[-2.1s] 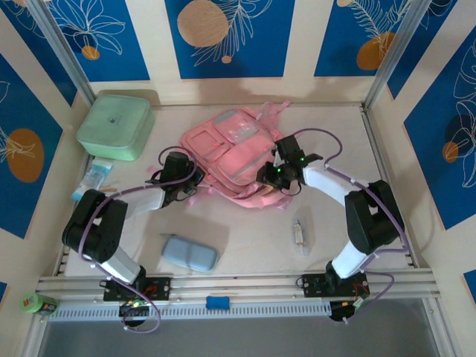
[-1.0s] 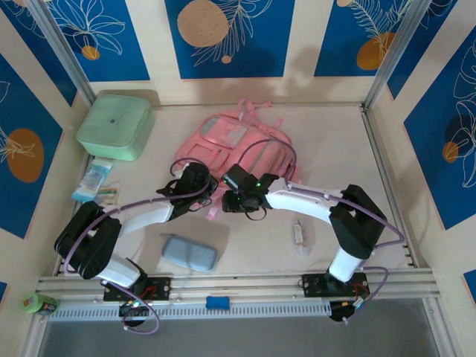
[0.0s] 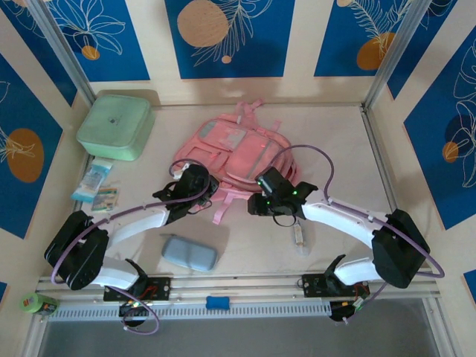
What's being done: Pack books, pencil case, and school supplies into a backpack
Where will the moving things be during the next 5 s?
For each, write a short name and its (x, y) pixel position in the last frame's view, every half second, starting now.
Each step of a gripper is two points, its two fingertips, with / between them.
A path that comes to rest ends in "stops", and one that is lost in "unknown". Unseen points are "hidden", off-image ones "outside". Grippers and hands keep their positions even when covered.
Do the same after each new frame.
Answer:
left gripper: (216, 182)/(217, 185) (216, 182)/(217, 185) (213, 182)/(214, 185) (202, 164)/(204, 167) (212, 171)/(216, 176) (221, 184)/(225, 190) (213, 187)/(215, 190) (204, 180)/(207, 185) (212, 181)/(216, 188) (215, 190)/(216, 194) (207, 193)/(209, 196)
right gripper: (251, 199)/(251, 203) (253, 197)/(253, 201) (255, 196)/(255, 200) (248, 198)/(248, 202) (240, 198)/(240, 202) (235, 199)/(235, 202) (240, 201)/(240, 204) (243, 202)/(243, 206) (231, 203)/(231, 206) (234, 204)/(234, 207) (248, 201)/(248, 205)

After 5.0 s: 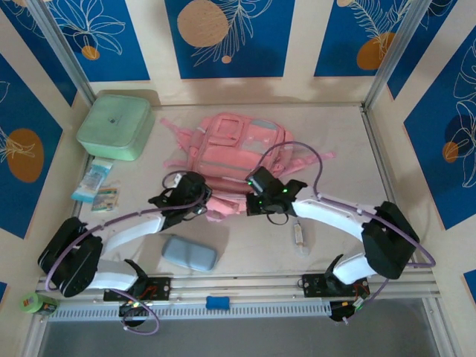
pink backpack: (236, 158) (230, 160) (226, 161) (225, 164) (224, 163) (224, 162) (228, 158) stops
left gripper: (207, 193)/(209, 196) (185, 185)/(186, 188) (178, 173)/(181, 179) (182, 167)/(187, 176) (194, 180)/(197, 186) (205, 192)/(207, 196) (205, 186)/(207, 192) (217, 178)/(220, 188) (248, 184)/(250, 195) (243, 188)/(244, 195) (234, 192)/(236, 196)
right gripper: (248, 201)/(248, 205) (262, 189)/(262, 192) (262, 188)/(262, 194) (258, 190)/(258, 199) (259, 178)/(260, 185) (261, 167)/(262, 171) (263, 164)/(265, 167) (262, 167)/(265, 170) (261, 165)/(266, 174) (257, 166)/(266, 180) (256, 167)/(261, 174)

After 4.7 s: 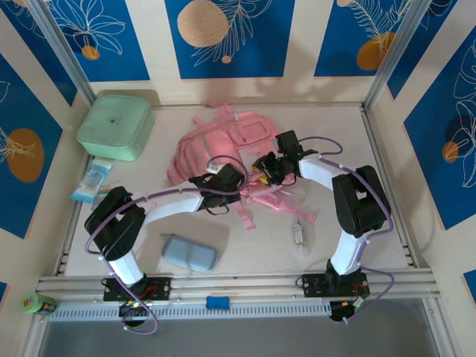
pink backpack: (228, 157) (228, 157) (230, 157) (231, 158) (231, 158) (233, 157) (236, 154) (239, 151) (237, 149) (234, 153) (236, 154)
left gripper: (237, 191)/(239, 196) (232, 193)/(234, 196) (248, 179)/(250, 187) (260, 171)/(262, 183) (263, 169)/(265, 177) (260, 171)/(262, 176) (247, 178)/(248, 182) (234, 185)/(235, 189) (230, 184)/(231, 188) (234, 185)/(235, 189) (229, 183)/(230, 187)
right gripper: (253, 168)/(263, 181) (257, 166)/(260, 170) (262, 164)/(264, 167) (265, 162)/(267, 166) (268, 161)/(270, 165) (269, 159)/(272, 163) (270, 155)/(272, 158) (270, 150)/(272, 154) (269, 138)/(272, 142) (262, 150)/(268, 162) (262, 151)/(268, 164)

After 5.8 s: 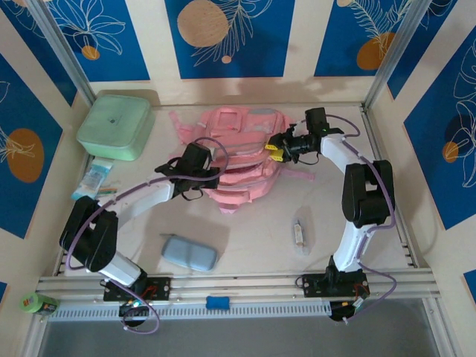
left gripper: (216, 179)/(217, 183) (218, 180)/(219, 184) (219, 181)/(220, 185) (215, 181)/(216, 184) (205, 166)/(206, 170) (202, 158)/(202, 165) (192, 171)/(193, 182) (183, 185)/(186, 197) (176, 196)/(180, 208) (170, 199)/(175, 212) (170, 199)/(175, 211)
right gripper: (266, 147)/(270, 156) (253, 153)/(257, 162) (239, 163)/(241, 166) (258, 150)/(260, 154) (262, 148)/(263, 152) (261, 151)/(263, 156) (248, 160)/(263, 173) (225, 201)/(232, 219) (208, 236)/(204, 261) (200, 244)/(193, 273) (202, 240)/(195, 268)

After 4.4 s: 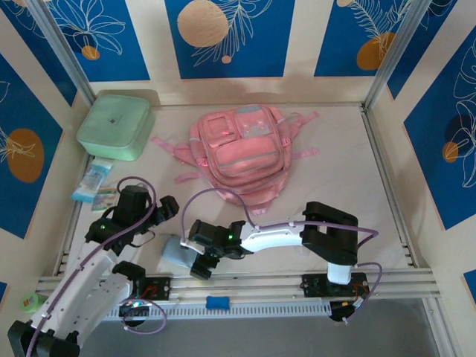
pink backpack: (241, 155) (241, 155) (241, 155) (241, 155) (241, 155) (241, 155) (241, 155) (241, 155) (241, 155) (242, 158) (245, 168)
blue pencil case: (190, 254) (190, 251) (193, 245) (207, 225) (236, 194) (260, 187) (284, 181) (300, 176) (299, 176) (296, 178) (280, 176)
left gripper: (171, 199)/(176, 212) (170, 199)/(175, 212) (170, 198)/(176, 211) (174, 192)/(179, 205) (190, 179)/(192, 192) (216, 177)/(214, 189) (242, 175)/(236, 186) (258, 174)/(250, 183) (255, 173)/(249, 181) (252, 164)/(250, 167) (252, 154)/(250, 158)
right gripper: (201, 244)/(193, 274) (201, 241)/(194, 270) (205, 236)/(197, 263) (220, 220)/(210, 243) (246, 196)/(236, 212) (263, 189)/(262, 201) (279, 182)/(288, 191) (290, 177)/(305, 184) (289, 177)/(305, 184) (286, 178)/(302, 185) (271, 174)/(287, 180)

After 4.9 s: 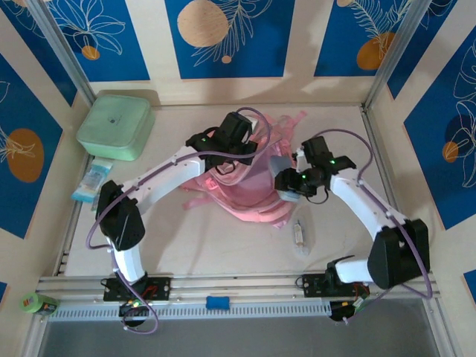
blue pencil case: (285, 178) (266, 169) (262, 168) (257, 163) (254, 161) hidden hidden hidden hidden hidden hidden
left gripper: (251, 154)/(249, 158) (254, 154)/(252, 158) (254, 154)/(252, 158) (253, 153)/(251, 157) (253, 153)/(251, 157) (253, 153)/(251, 156) (255, 154)/(253, 158) (243, 162)/(242, 174) (217, 177)/(219, 183) (217, 173)/(219, 178) (218, 164)/(222, 172)
right gripper: (277, 178)/(292, 184) (258, 166)/(273, 172) (260, 176)/(270, 184) (259, 175)/(263, 181) (272, 167)/(274, 171) (248, 172)/(250, 176) (281, 162)/(283, 167) (290, 173)/(292, 177) (272, 192)/(274, 196) stops

